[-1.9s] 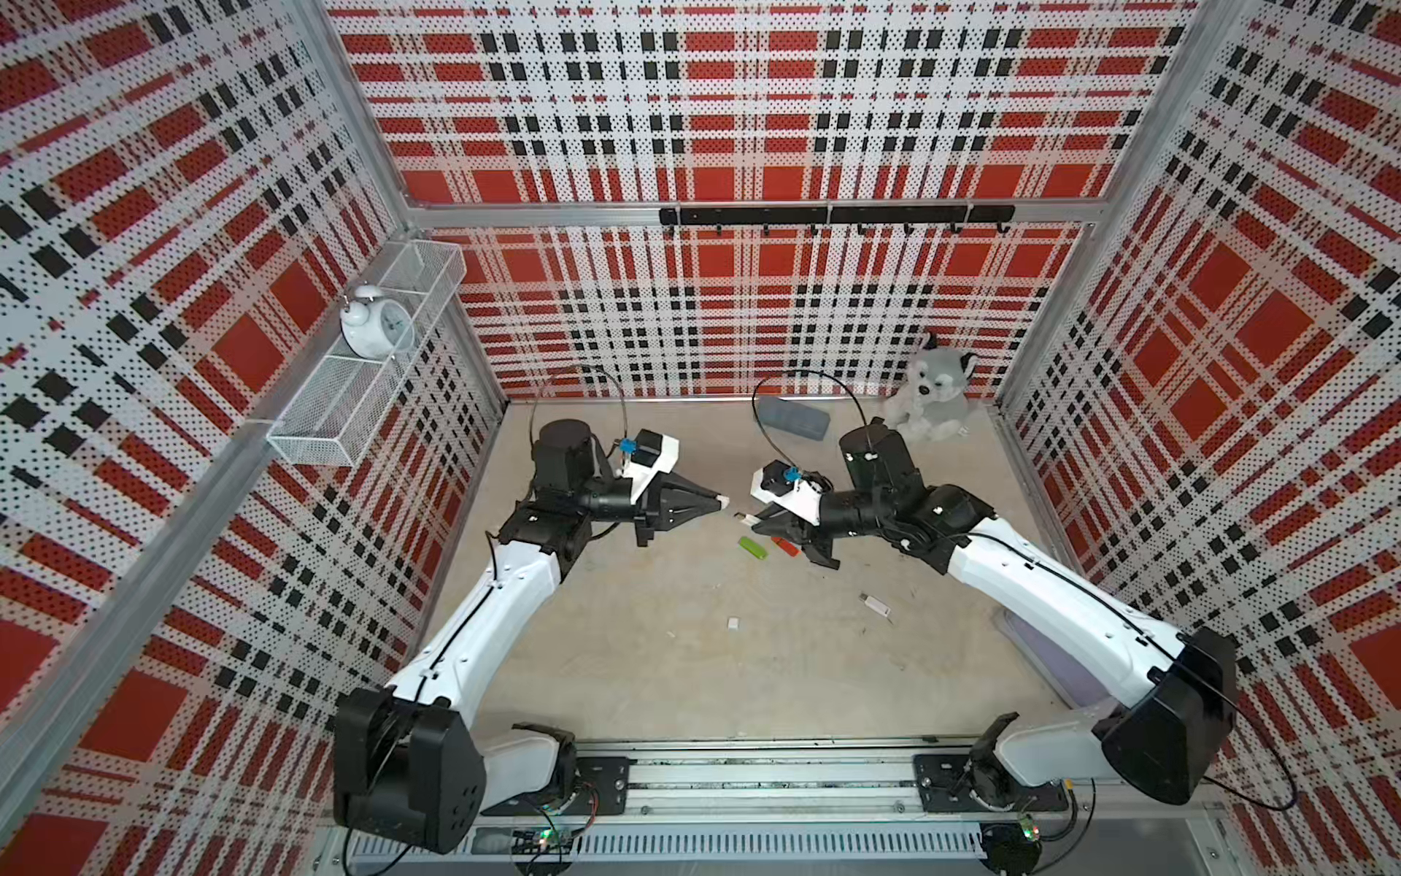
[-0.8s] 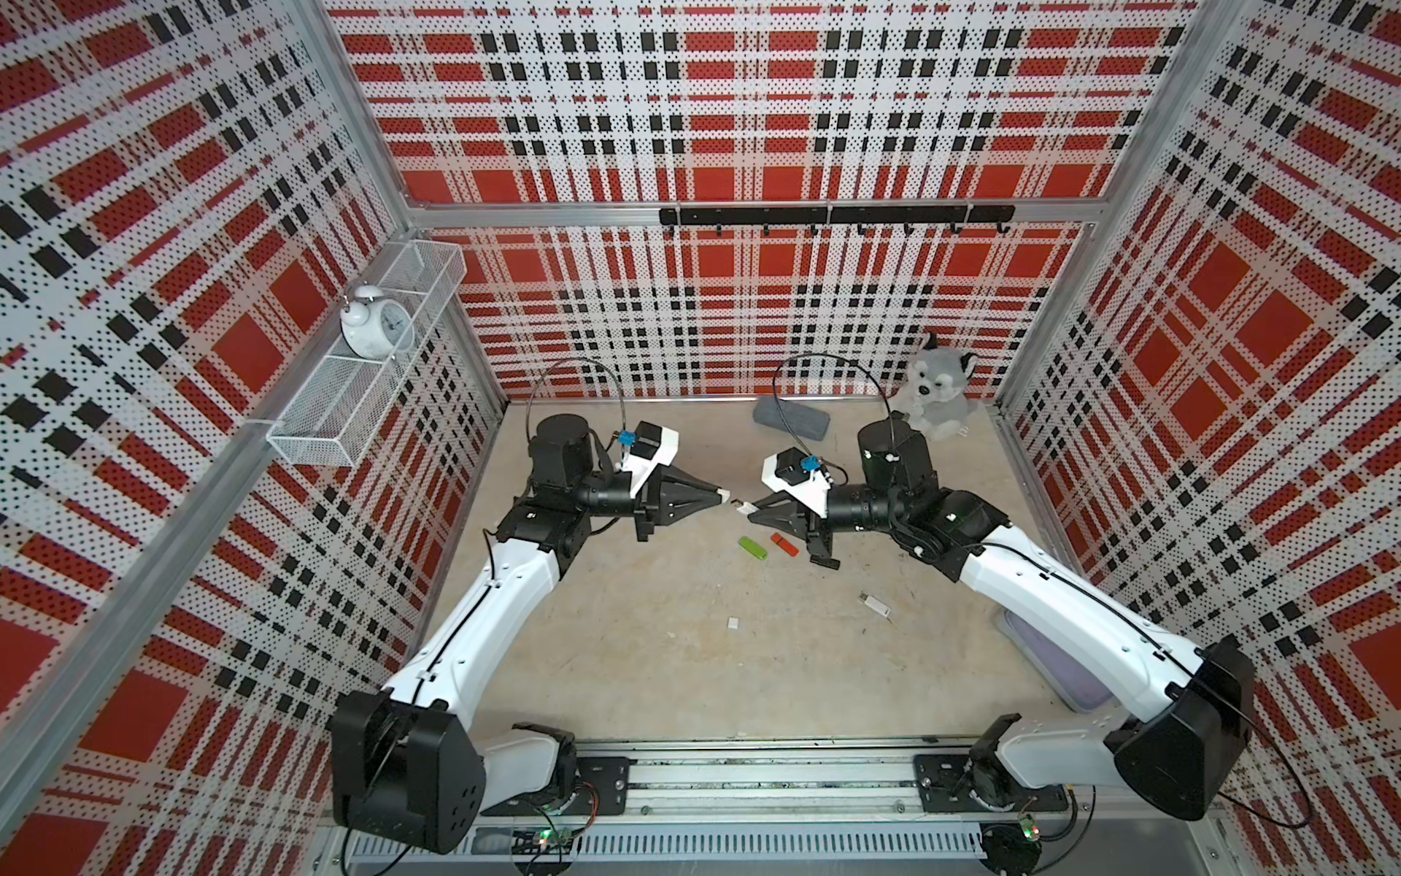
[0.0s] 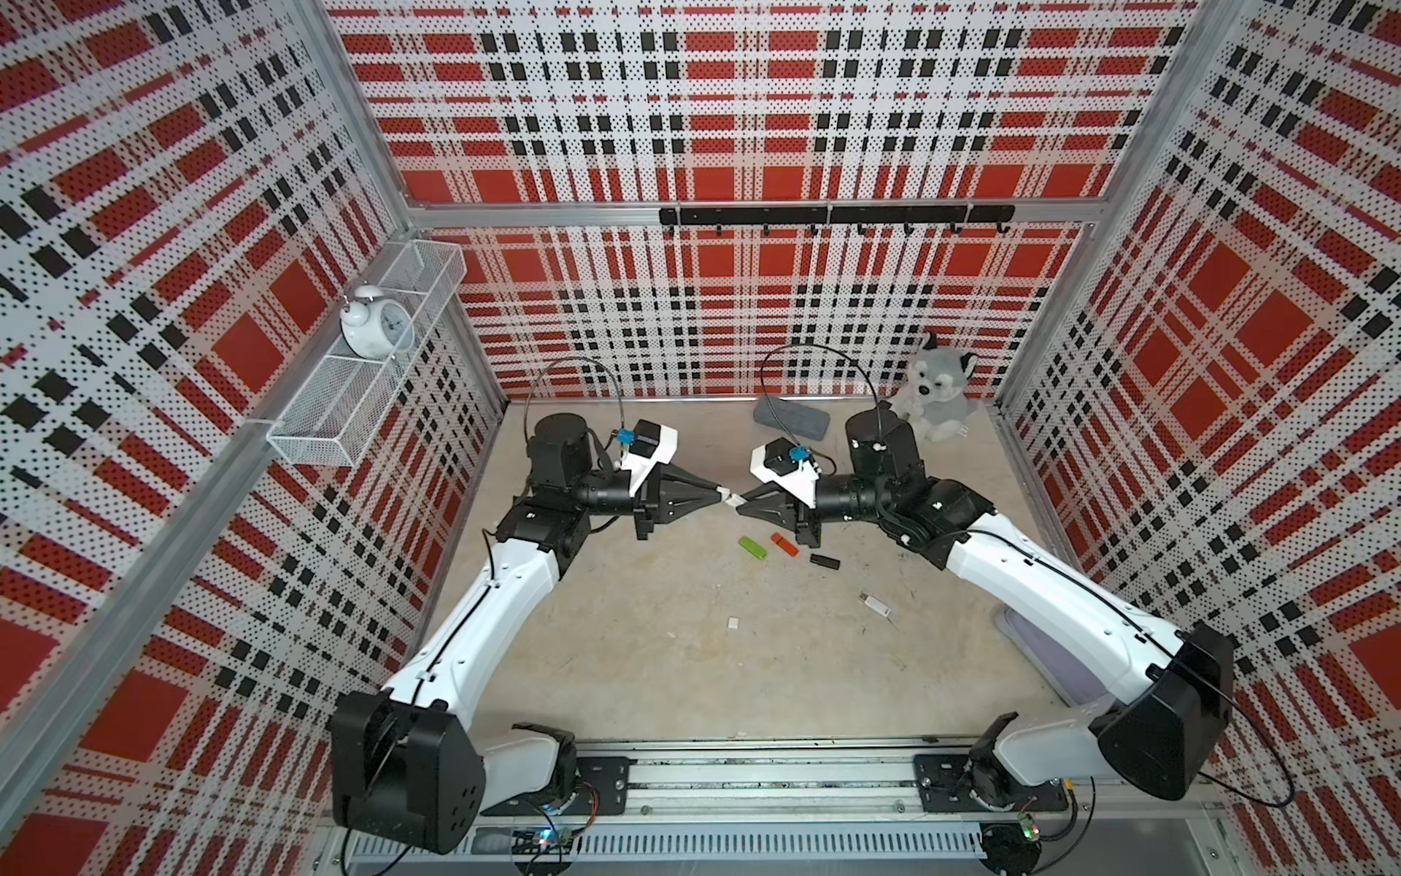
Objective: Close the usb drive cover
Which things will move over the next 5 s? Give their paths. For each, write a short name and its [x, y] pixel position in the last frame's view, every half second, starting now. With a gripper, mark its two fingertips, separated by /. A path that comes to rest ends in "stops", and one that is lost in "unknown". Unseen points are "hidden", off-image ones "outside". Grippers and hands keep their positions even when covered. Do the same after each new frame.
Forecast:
white USB drive 1: [736, 499] [733, 502] [736, 511] [736, 518] [737, 520] [739, 520] [747, 530] [758, 550] [762, 588] stops
white USB cap 1: [725, 491] [725, 495] [727, 507] [727, 514] [728, 516] [732, 516] [741, 524] [752, 544] [755, 581] stops
robot's left gripper: [720, 492]/[720, 497] [719, 494]/[719, 499] [722, 510]/[723, 516] [725, 516]/[725, 521] [727, 518]/[727, 523] [730, 512]/[730, 517] [727, 505]/[730, 523] [673, 486]/[691, 507] [652, 474]/[677, 490] stops
robot's right gripper: [738, 508]/[739, 503] [738, 509]/[738, 504] [743, 521]/[743, 517] [740, 527]/[740, 523] [740, 529]/[740, 525] [740, 525]/[741, 521] [740, 524]/[741, 520] [768, 565]/[769, 562] [765, 595]/[767, 593] [767, 597]/[769, 595] [780, 580]/[795, 572]

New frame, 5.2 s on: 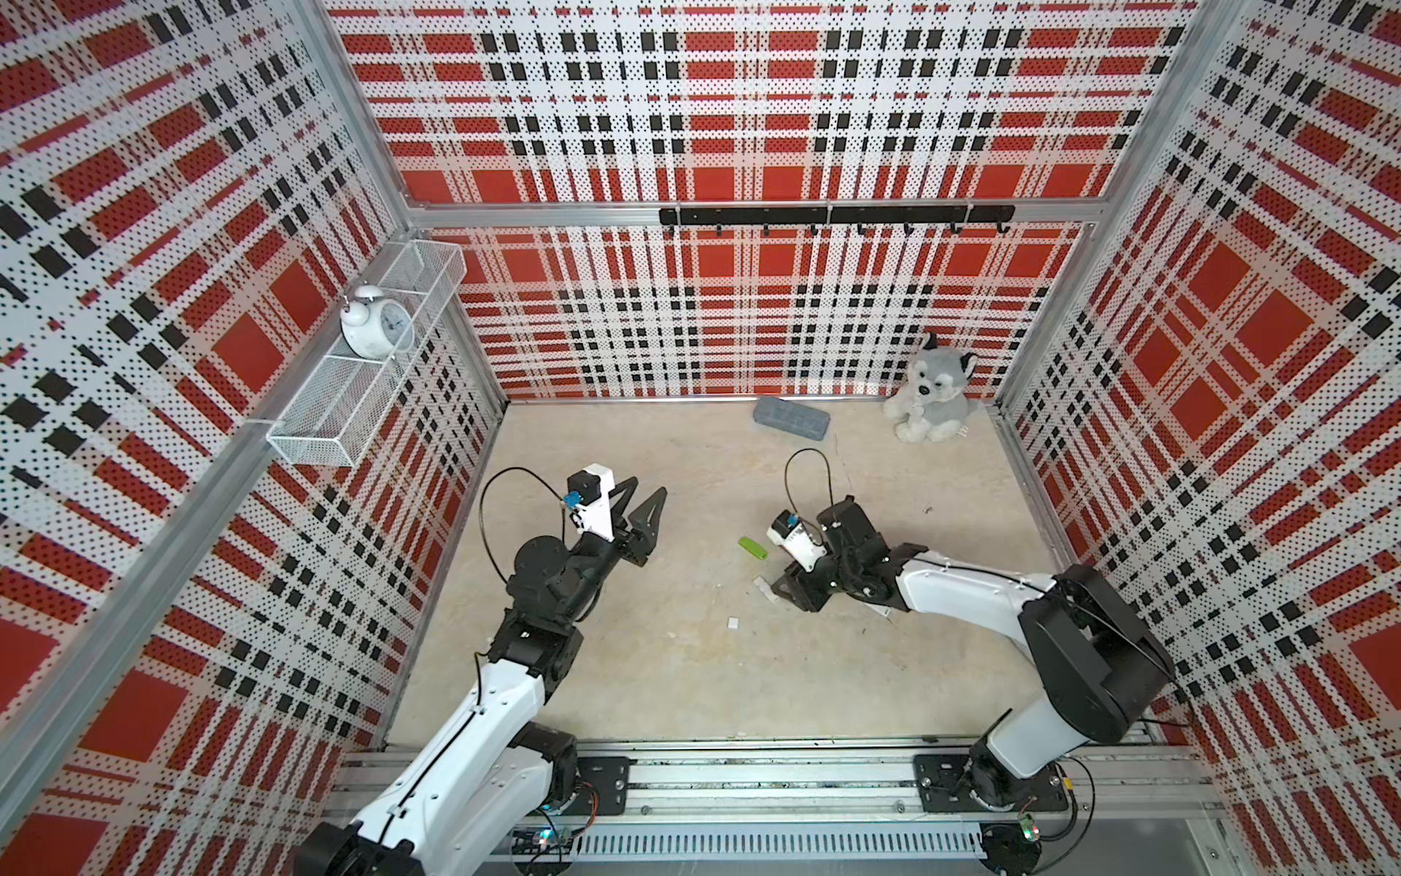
white USB cap 2: [733, 624] [733, 624] [733, 624] [733, 624] [734, 624] [736, 612] [740, 563] [743, 555] [746, 547] stops
robot's left gripper: [636, 480]/[664, 490] [626, 488]/[655, 494] [624, 488]/[653, 494] [627, 490]/[655, 496] [628, 491]/[656, 496] [633, 494]/[660, 499] [684, 519]/[702, 524] [734, 544]/[746, 553] [746, 546]/[754, 551] stops
robot's right gripper: [774, 590]/[787, 574] [737, 625]/[744, 601] [734, 631]/[738, 611] [731, 630]/[734, 615] [734, 626]/[736, 615] [738, 625]/[740, 615] [744, 567]/[747, 557] [750, 554]/[754, 542] [750, 554]/[753, 541] [751, 552]/[754, 539] [764, 556]/[774, 529]

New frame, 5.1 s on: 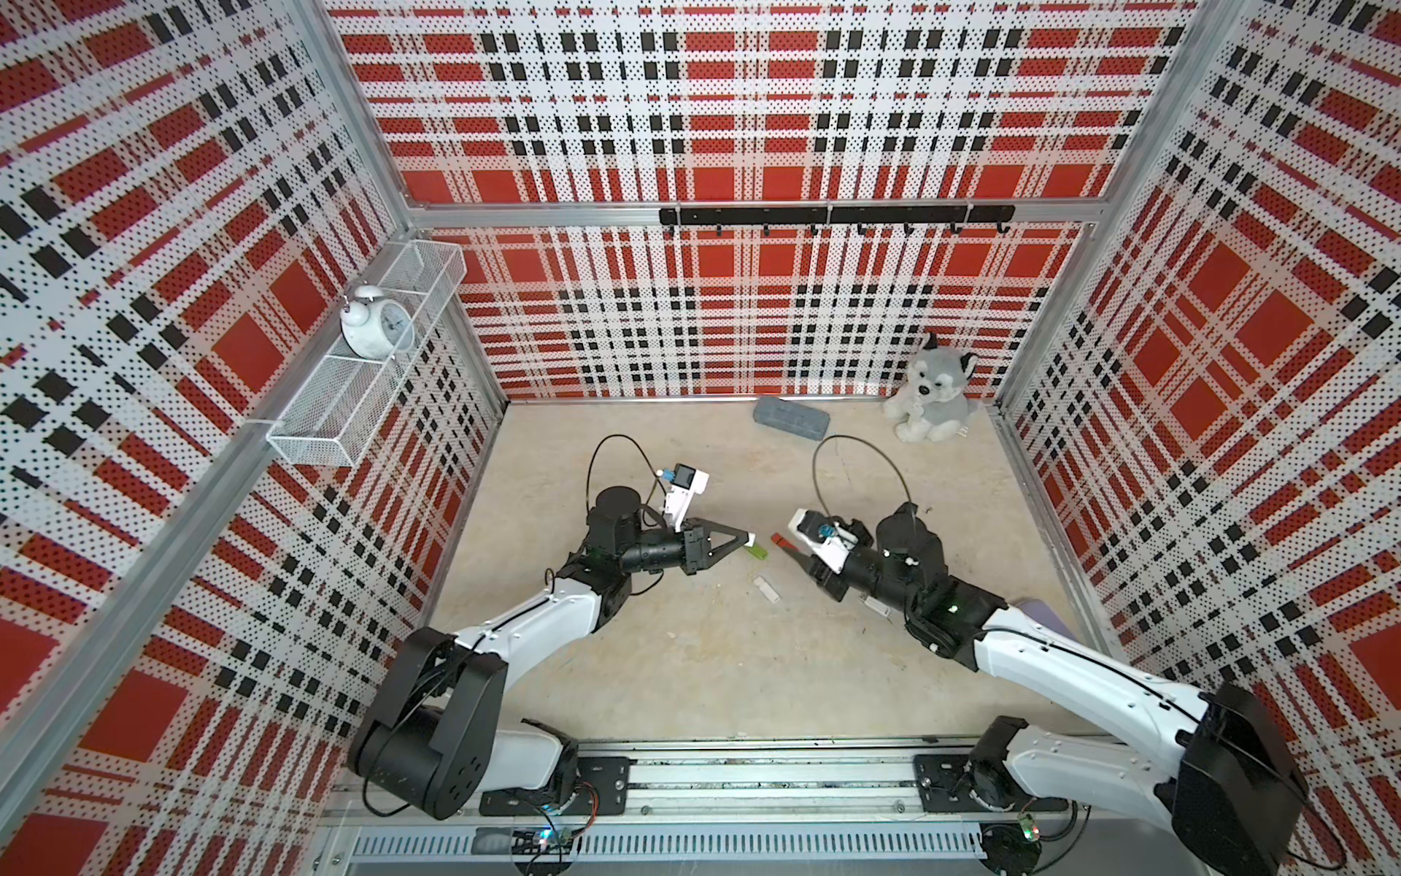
white USB drive 2: [876, 604] [876, 604] hidden hidden hidden hidden [829, 518] [785, 494] [769, 489] stops
white USB cap 2: [751, 537] [744, 530] [741, 529] [739, 528] [741, 523] [746, 516] [754, 507] [765, 494] stops
robot's left gripper: [744, 536]/[746, 537] [738, 527]/[740, 529] [736, 527]/[737, 529] [731, 525]/[732, 526] [730, 524]/[731, 525] [737, 510]/[739, 512] [748, 489]/[750, 490] [760, 491]/[762, 492] stops
robot's right gripper: [787, 546]/[803, 521] [848, 582]/[875, 575] [860, 600]/[888, 595] [867, 607]/[882, 605] [869, 610]/[879, 608] [859, 579]/[868, 576] [822, 531]/[829, 523] [790, 509]/[796, 499] [778, 508]/[784, 497] stops

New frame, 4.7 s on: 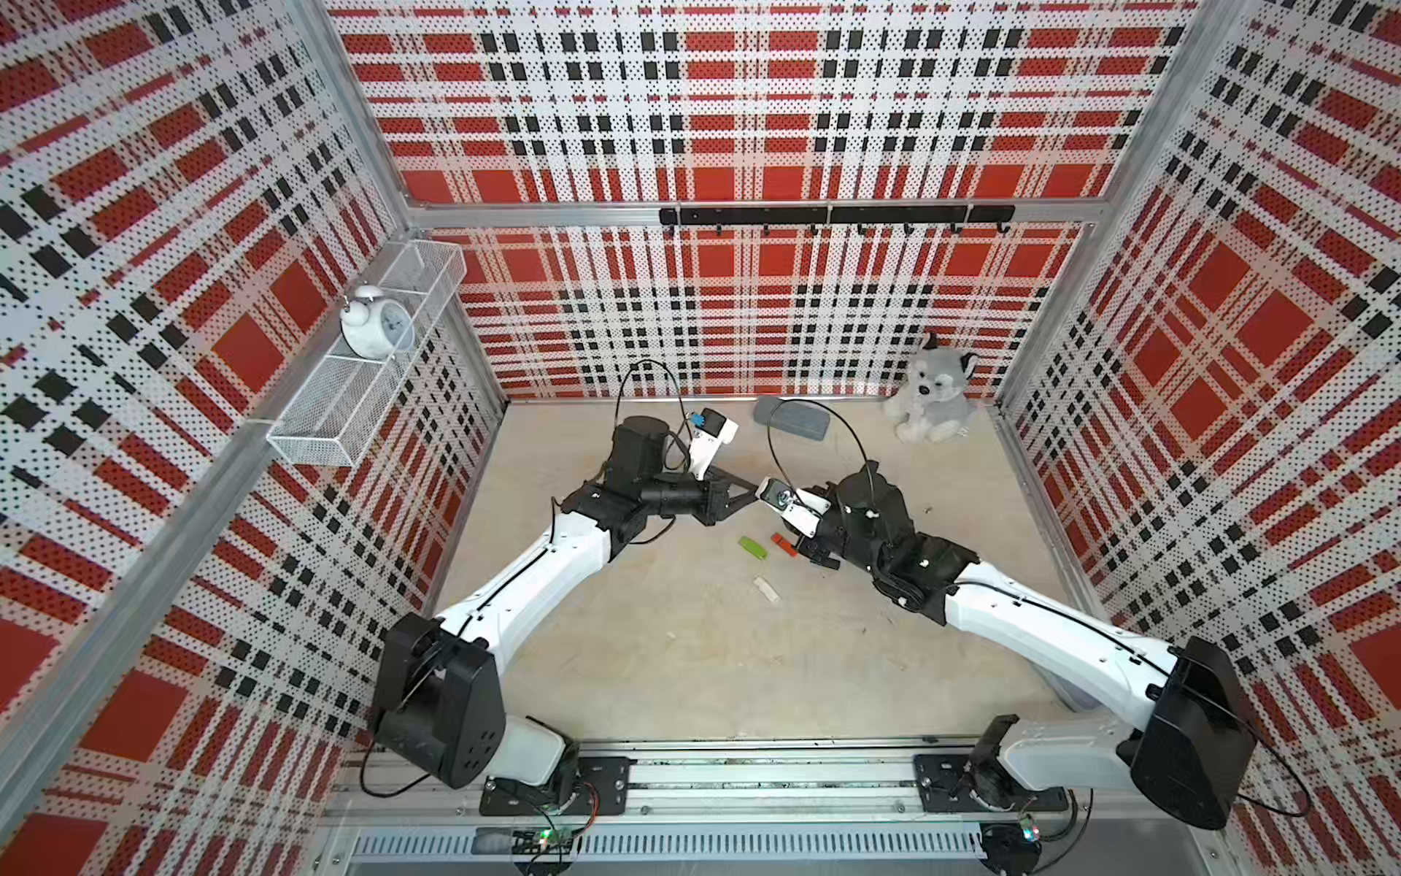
white USB drive 2: [764, 488] [760, 493] [758, 495] [757, 497] [757, 497] [761, 506] [760, 552] [734, 597] [737, 603] stops
white USB cap 2: [760, 491] [757, 491] [756, 492] [753, 495] [753, 495] [757, 503] [755, 547] [729, 592] stops
robot's left gripper: [760, 492]/[762, 494] [759, 492]/[762, 494] [760, 494]/[763, 495] [763, 497]/[765, 498] [764, 498]/[766, 500] [746, 481]/[760, 490] [649, 467]/[680, 476] [579, 484]/[633, 480] [560, 487]/[615, 476] [534, 515]/[591, 498] [530, 530]/[585, 518]
robot's right gripper: [777, 505]/[783, 495] [773, 509]/[779, 499] [772, 509]/[777, 498] [771, 510]/[776, 499] [770, 510]/[775, 500] [774, 518]/[780, 508] [760, 570]/[766, 561] [737, 612]/[743, 605] [746, 600]/[768, 575] [913, 506]/[972, 507] [908, 522]/[962, 519]

